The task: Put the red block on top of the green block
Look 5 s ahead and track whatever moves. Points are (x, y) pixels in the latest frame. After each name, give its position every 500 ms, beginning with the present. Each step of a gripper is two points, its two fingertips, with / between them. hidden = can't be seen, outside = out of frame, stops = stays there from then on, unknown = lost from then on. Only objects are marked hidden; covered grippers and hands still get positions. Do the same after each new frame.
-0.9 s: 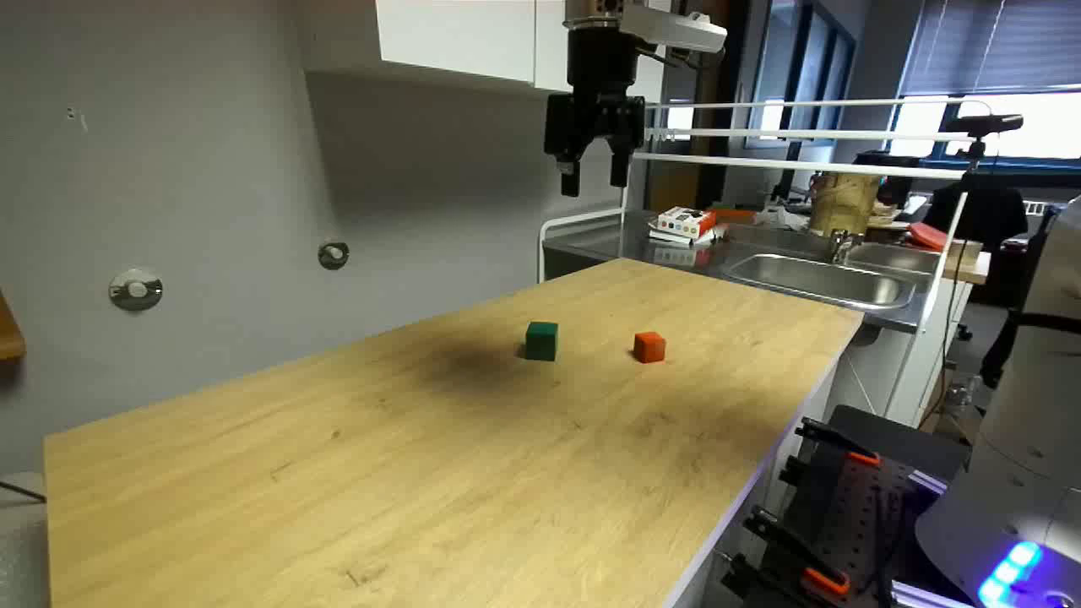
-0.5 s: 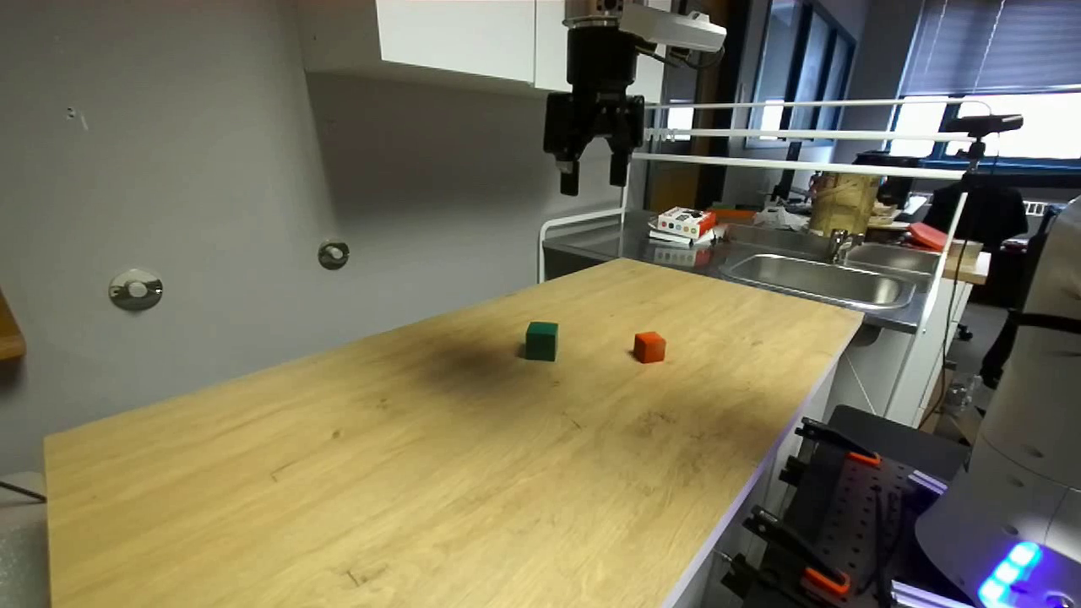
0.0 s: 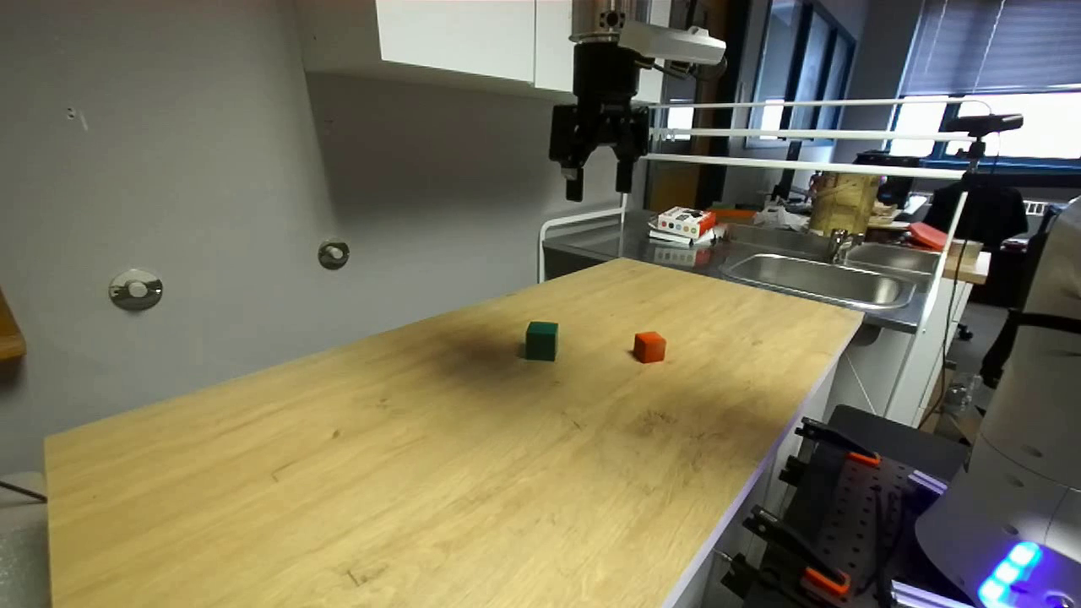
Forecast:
red block: (649, 346) (649, 346) (649, 346) (649, 346) (646, 348) (631, 337) (599, 306) (580, 302) (564, 302) (554, 307) (546, 316)
gripper: (620, 190)/(576, 197) (655, 241)/(608, 242) (674, 297)/(625, 297) (680, 330)/(630, 333) (670, 348)/(633, 350) (647, 342)/(624, 342) (616, 310)/(594, 313) (582, 294)/(560, 298) (574, 299)/(552, 304) (573, 307)/(551, 313) (565, 314)/(544, 321)

